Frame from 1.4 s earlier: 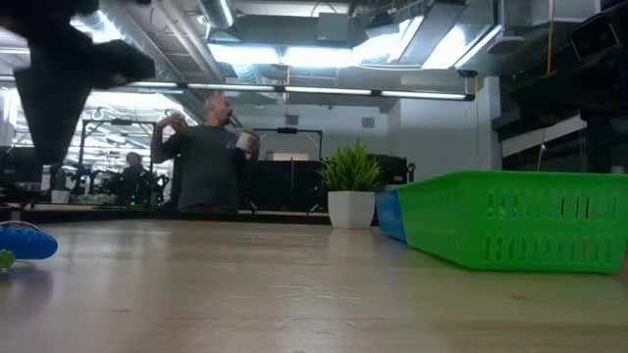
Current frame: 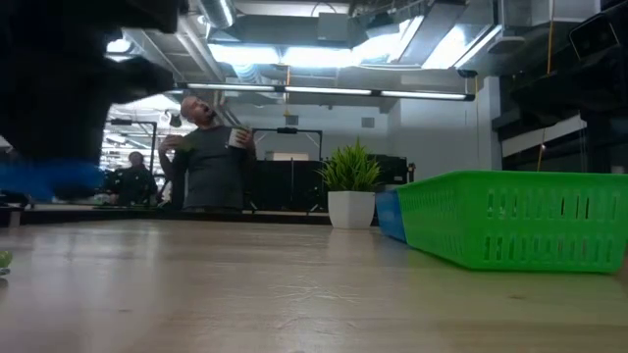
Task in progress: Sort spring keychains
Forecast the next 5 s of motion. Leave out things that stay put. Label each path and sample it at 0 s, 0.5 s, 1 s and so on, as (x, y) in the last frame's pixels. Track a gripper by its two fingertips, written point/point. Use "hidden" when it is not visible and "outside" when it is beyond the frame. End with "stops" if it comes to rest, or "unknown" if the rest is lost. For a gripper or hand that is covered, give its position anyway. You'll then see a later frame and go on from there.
blue spring keychain: (47, 178) (145, 62) (243, 29) (334, 38) (396, 79) (422, 138) hidden hidden hidden hidden hidden
green spring keychain: (3, 261) (3, 261) (3, 261) (3, 261) (3, 261) (3, 261) (3, 261) (3, 261) (3, 261) hidden (44, 252)
left gripper: (57, 194)/(78, 190) (147, 72)/(167, 80) (238, 41)/(255, 39) (324, 58)/(338, 45) (385, 96)/(396, 83) (411, 146)/(421, 135) (407, 156)/(424, 146) (245, 118)/(260, 123) (57, 125)/(107, 143) outside outside

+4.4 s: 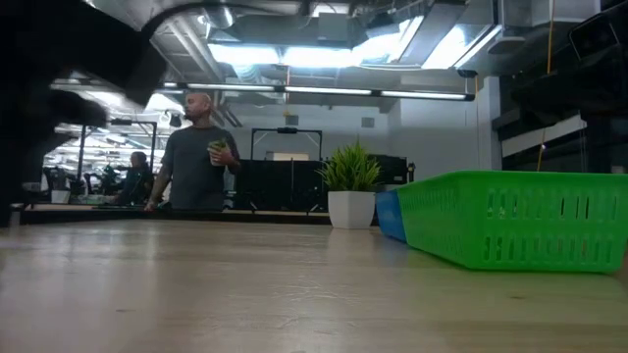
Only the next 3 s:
green spring keychain: hidden (6, 260) (196, 223) (387, 186) hidden hidden hidden

